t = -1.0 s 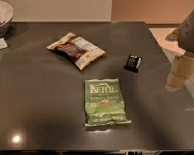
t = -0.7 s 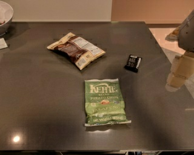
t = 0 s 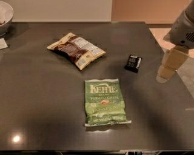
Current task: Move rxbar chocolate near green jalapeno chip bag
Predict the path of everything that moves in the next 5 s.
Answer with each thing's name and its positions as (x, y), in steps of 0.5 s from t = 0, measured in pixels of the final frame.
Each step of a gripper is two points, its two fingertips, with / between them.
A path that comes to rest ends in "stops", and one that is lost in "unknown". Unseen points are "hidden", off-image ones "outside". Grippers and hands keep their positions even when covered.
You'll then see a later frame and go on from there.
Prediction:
robot gripper: (161, 80)/(165, 39) (149, 71)/(161, 39) (139, 65)/(159, 41) (131, 61)/(158, 44) (127, 60)/(157, 48) (124, 60)/(155, 51) (121, 61)/(153, 54) (122, 62)/(147, 57) (126, 62)/(141, 59) (124, 61)/(138, 59) (123, 61)/(134, 58)

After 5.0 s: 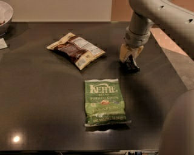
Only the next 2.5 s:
black rxbar chocolate bar: (130, 64) (122, 64) (116, 68) (115, 72) (116, 76) (115, 80)
robot gripper: (123, 61)/(134, 58) (113, 62)/(125, 58) (108, 66)/(119, 61) (105, 70)/(116, 64) (106, 74)/(117, 68) (101, 76)/(122, 65)

